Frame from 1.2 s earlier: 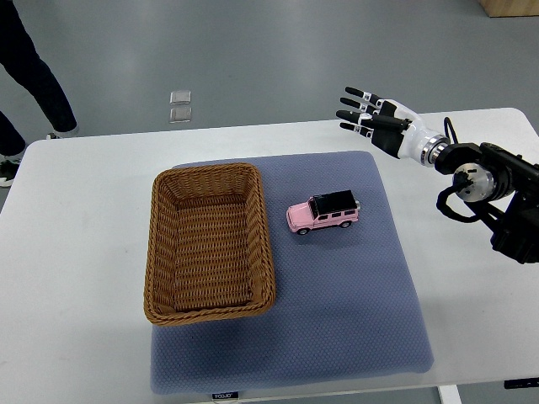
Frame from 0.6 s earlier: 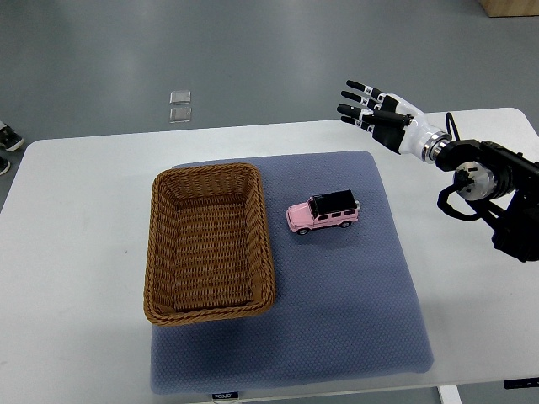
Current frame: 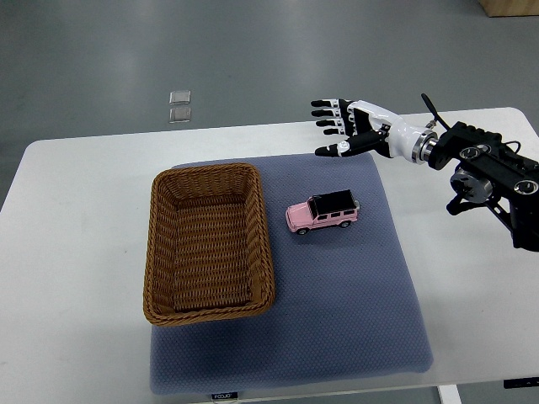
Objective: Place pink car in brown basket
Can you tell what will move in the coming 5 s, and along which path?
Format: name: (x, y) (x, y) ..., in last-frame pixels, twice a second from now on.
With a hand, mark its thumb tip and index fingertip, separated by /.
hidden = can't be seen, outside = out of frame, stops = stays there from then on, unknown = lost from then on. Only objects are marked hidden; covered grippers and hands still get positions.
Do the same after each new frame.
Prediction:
pink toy car with black roof: (323, 212) (323, 212) (323, 212) (323, 212) (323, 212) (323, 212) (324, 210) (313, 192) (264, 179) (197, 193) (207, 215)
white and black robot hand: (316, 152)/(312, 104) (346, 199)/(305, 154) (343, 212)/(304, 167) (347, 234)/(309, 190) (351, 235)/(315, 191) (329, 231)/(292, 189) (324, 224)/(298, 199) (313, 206)/(288, 182) (266, 194)/(239, 167) (203, 207)/(170, 176) (208, 210)/(171, 168)

